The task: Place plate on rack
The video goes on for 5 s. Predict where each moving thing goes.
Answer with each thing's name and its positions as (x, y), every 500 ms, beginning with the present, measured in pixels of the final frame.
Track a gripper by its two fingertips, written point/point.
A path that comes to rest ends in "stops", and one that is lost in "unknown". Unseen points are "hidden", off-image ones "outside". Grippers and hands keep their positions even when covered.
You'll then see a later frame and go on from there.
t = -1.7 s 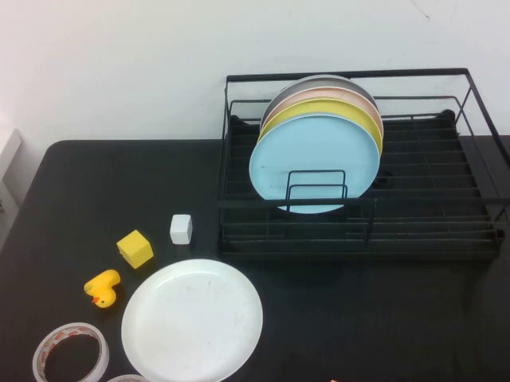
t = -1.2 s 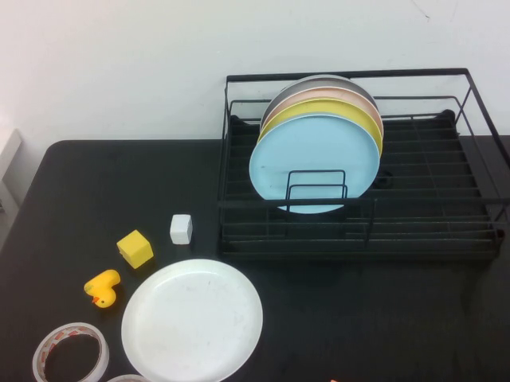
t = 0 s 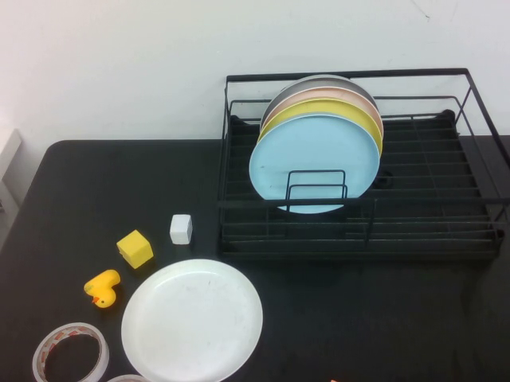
white plate: (192, 321) (192, 321) (192, 321) (192, 321) (192, 321) (192, 321) (193, 321) (197, 322) (189, 305) (181, 247) (209, 171)
robot's left gripper: outside outside (0, 341)/(0, 341) (59, 298)/(87, 302) (117, 315)/(148, 316) (107, 323)/(136, 322) (120, 325)/(147, 323) (135, 322)/(138, 322) (134, 300)/(135, 300) (101, 238)/(101, 238) (116, 154)/(116, 155)

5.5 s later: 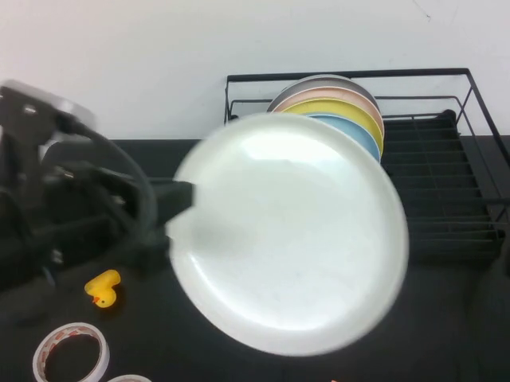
white plate: (288, 234) (390, 248) (396, 244) (393, 181) (375, 137) (343, 118) (326, 130) (323, 138) (320, 164) (315, 178) (315, 178)
robot's left gripper: (191, 195)/(191, 196) (279, 192)/(279, 192) (279, 182)/(280, 183) (243, 157)/(291, 178) (53, 157)/(79, 155) (28, 184)/(28, 184) (32, 185)/(32, 185) (32, 185)/(32, 185) (32, 185)/(32, 185) (27, 185)/(27, 185) (27, 185)/(27, 185)
robot's right gripper: (508, 259)/outside (463, 186)/(474, 162) (455, 266)/(457, 249) (458, 185)/(463, 175) (423, 103)/(425, 92) (375, 89)/(377, 80) (358, 116)/(359, 108) (355, 125)/(356, 116) (355, 131)/(359, 114) (392, 56)/(395, 52) outside

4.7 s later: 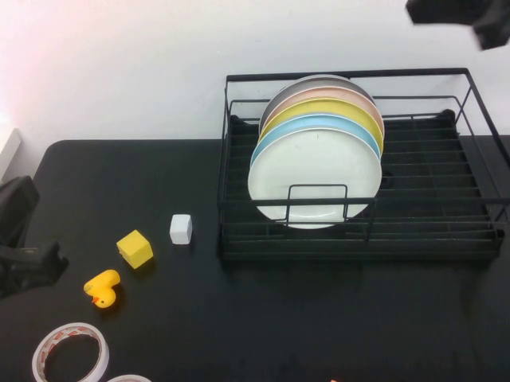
robot's left gripper: (27, 185)/(27, 185) (27, 185)/(27, 185) (27, 185)/(27, 185) (27, 185)/(27, 185) (27, 185)/(27, 185) (27, 185)/(27, 185) (27, 185)/(27, 185) (27, 185)/(27, 185) (40, 201)/(40, 201) (34, 272)/(35, 272) outside
robot's right gripper: (412, 6)/(413, 5) outside outside outside outside outside stops

